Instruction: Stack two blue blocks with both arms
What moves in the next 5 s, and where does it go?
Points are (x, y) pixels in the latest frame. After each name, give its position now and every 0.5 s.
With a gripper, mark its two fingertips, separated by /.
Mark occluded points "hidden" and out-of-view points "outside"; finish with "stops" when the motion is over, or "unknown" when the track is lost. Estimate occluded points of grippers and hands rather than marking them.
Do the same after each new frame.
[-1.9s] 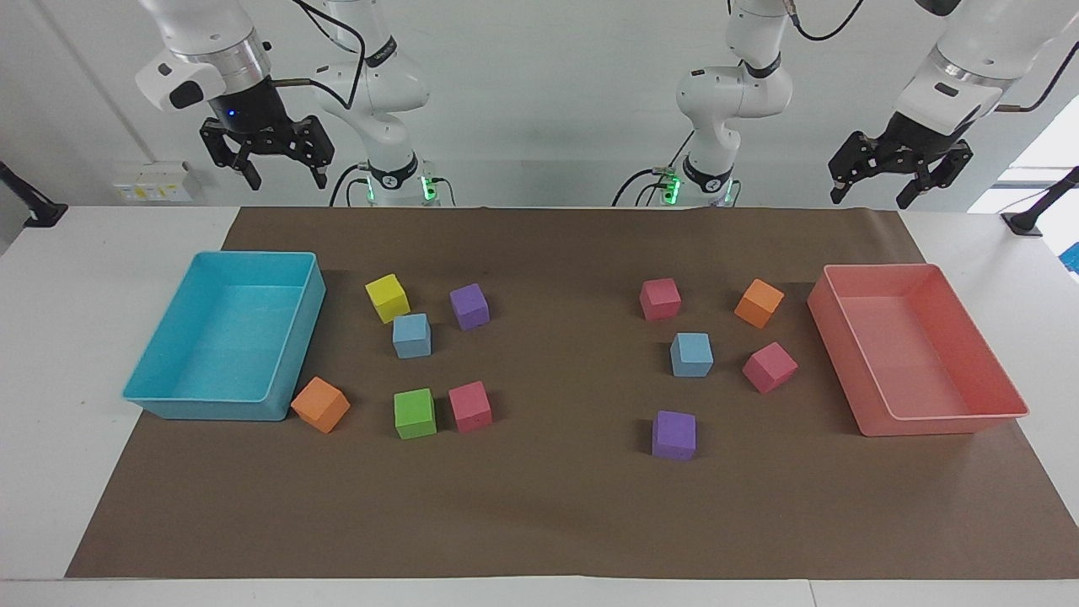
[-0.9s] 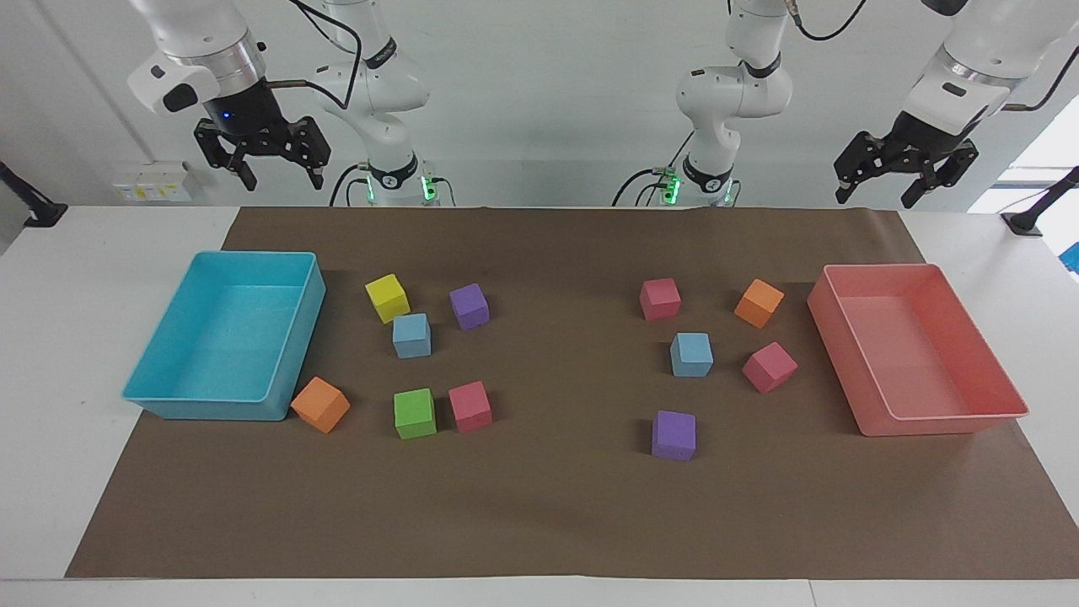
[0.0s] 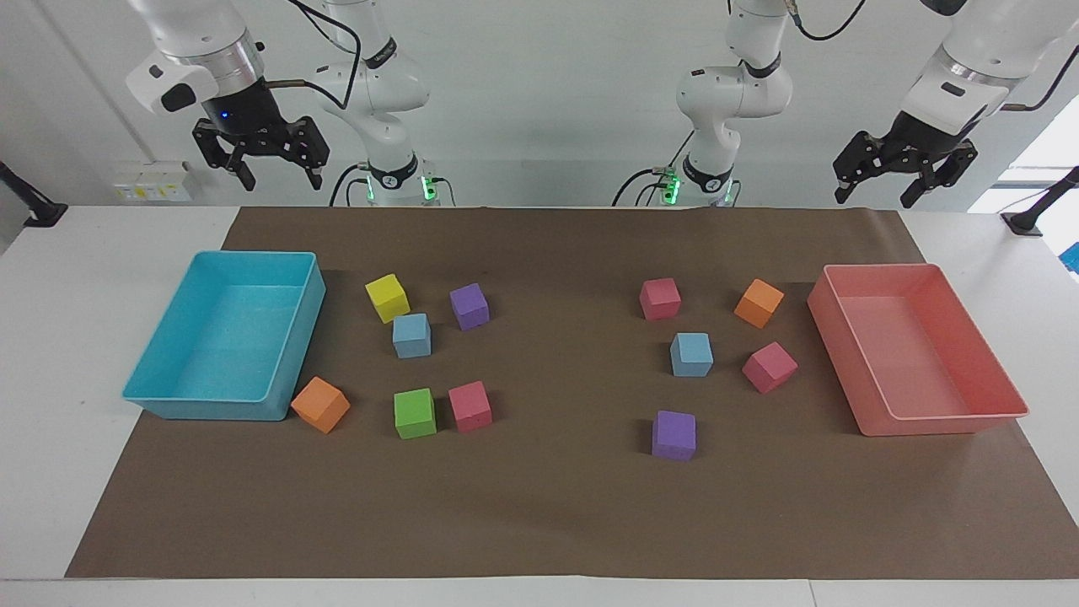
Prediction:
robot's right gripper: (253, 187)/(315, 186) (264, 217)/(325, 215) (276, 247)/(336, 236) (325, 289)/(377, 269) (359, 306)/(406, 284) (377, 332)/(418, 306) (386, 346)/(425, 320) stops

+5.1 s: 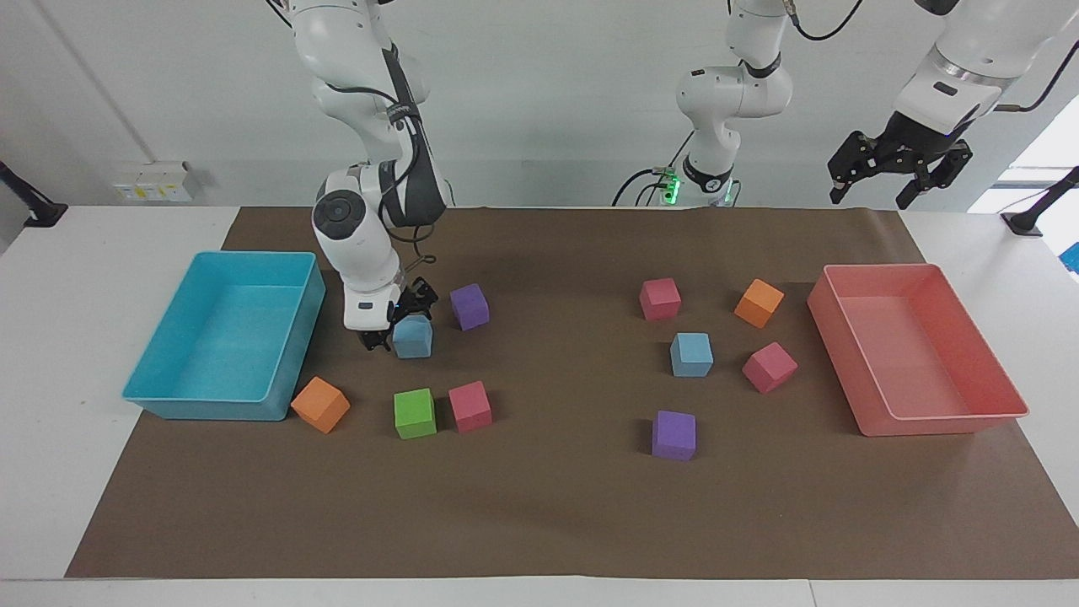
blue block: (411, 336) (410, 337) (410, 337) (411, 337) (411, 338) (402, 325) (442, 319) (500, 326) (550, 338) (562, 341) (570, 344)
robot's right gripper: (389, 347)/(426, 320) (388, 346)/(425, 320) (392, 345)/(430, 320) (397, 345)/(426, 327) (398, 345)/(424, 329) (387, 329)/(418, 316) (426, 321)/(457, 308) (483, 331)/(513, 318) (535, 343)/(564, 331) (548, 346)/(576, 335) (553, 352)/(581, 339)

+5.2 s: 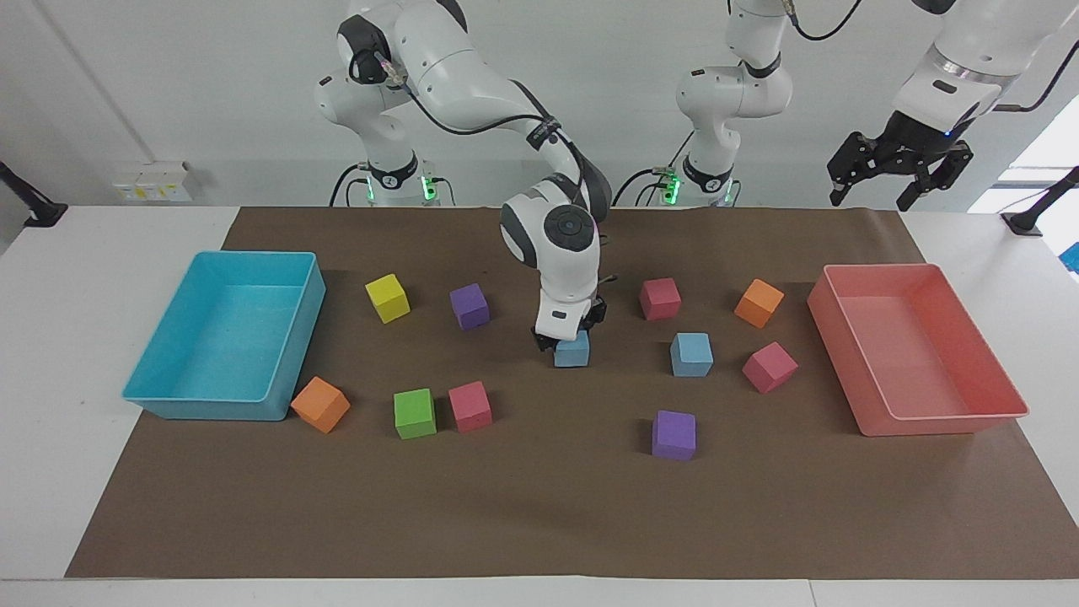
robot's left gripper: (839, 202)/(902, 206) (833, 204)/(897, 209) (820, 218)/(884, 224) (820, 222)/(884, 228) (782, 249)/(844, 258) (737, 295)/(794, 304) (703, 341)/(754, 348) (681, 358)/(729, 364) (673, 356)/(720, 361) (672, 352)/(717, 358) (680, 357)/(708, 359)
robot's right gripper: (555, 352)/(582, 338) (554, 352)/(580, 338) (553, 351)/(587, 334) (548, 349)/(589, 331) (538, 344)/(585, 329) (523, 349)/(566, 331) (539, 343)/(547, 339) (552, 335)/(552, 335) (541, 342)/(541, 342) stops

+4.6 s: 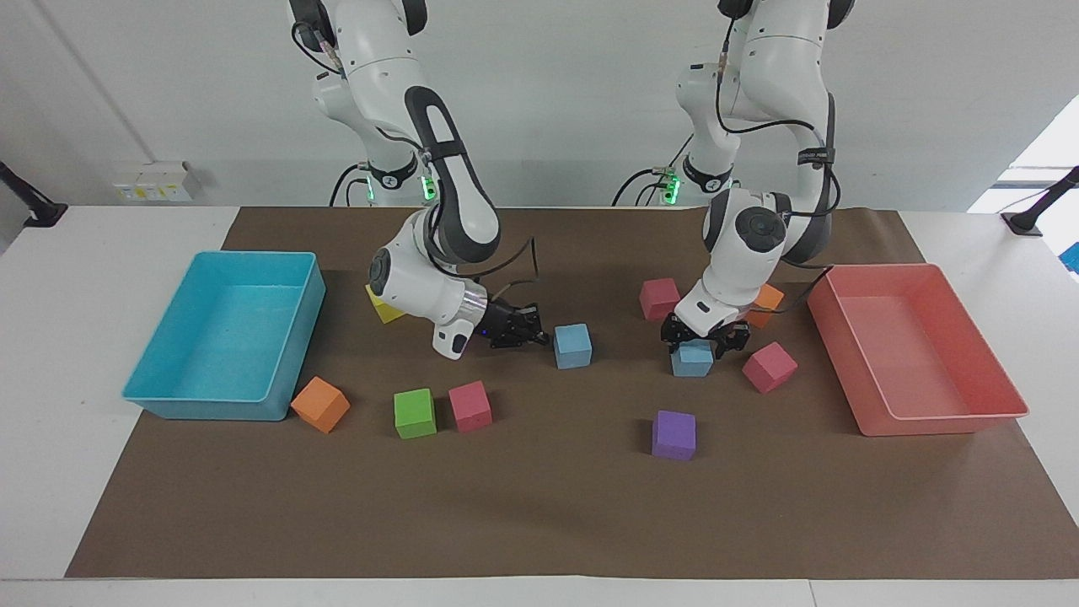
blue block: (691, 354) (694, 356) (680, 352) (628, 338) (587, 332) (574, 331) stops
robot's left gripper: (673, 353)/(716, 358) (680, 358)/(708, 360) (670, 348)/(700, 347) (601, 337)/(632, 335) (566, 334)/(595, 331) (556, 333)/(585, 331) stops

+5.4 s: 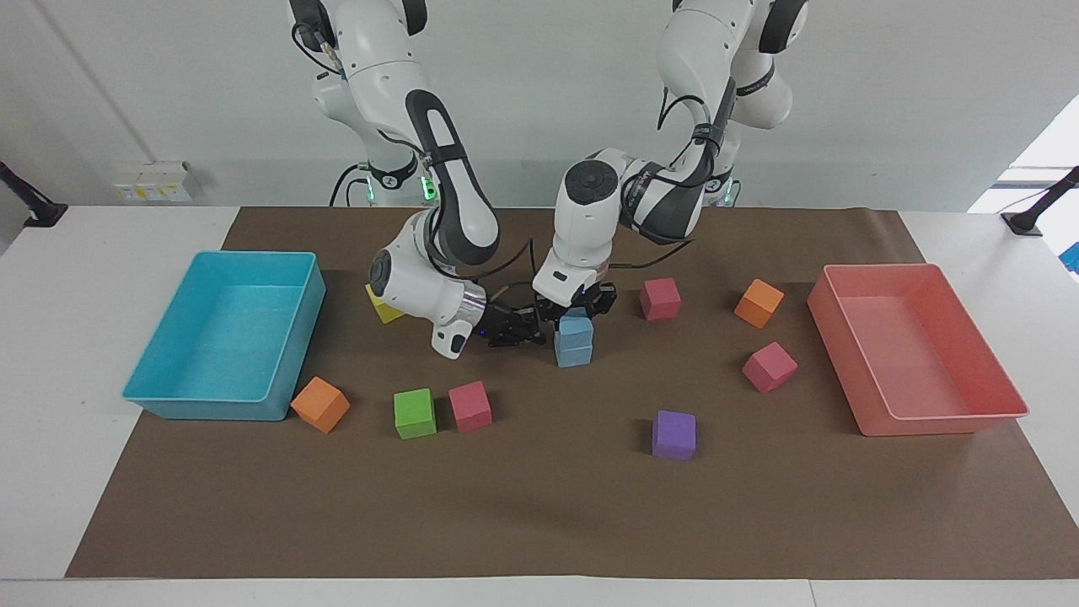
robot's left gripper: (557, 330)/(584, 326) (558, 330)/(584, 326) (558, 330)/(584, 326) (555, 329)/(587, 325) (549, 329)/(595, 323) (555, 331)/(601, 324) (579, 313)/(628, 309) (693, 257)/(747, 261) (788, 228)/(844, 233) (821, 233)/(882, 236) (807, 221)/(868, 224)
robot's right gripper: (543, 342)/(543, 341) (543, 342)/(543, 341) (542, 343)/(542, 343) (542, 343)/(542, 343) (542, 343)/(542, 343) (542, 343)/(543, 343) (537, 340)/(538, 339) (506, 341)/(530, 325) (443, 329)/(488, 307) (356, 315)/(409, 301) (288, 292)/(343, 292)

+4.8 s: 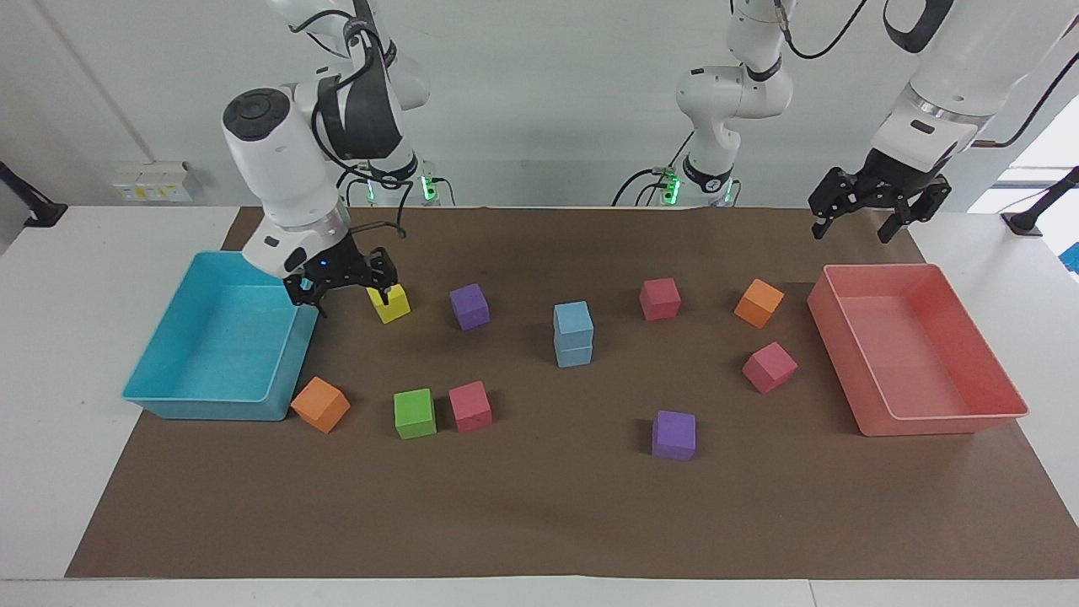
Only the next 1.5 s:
robot's left gripper: (819, 231)/(881, 234) (802, 218)/(863, 223) stops
robot's right gripper: (308, 309)/(365, 301) (284, 270)/(341, 270) (263, 232)/(324, 232) (232, 187)/(294, 188)

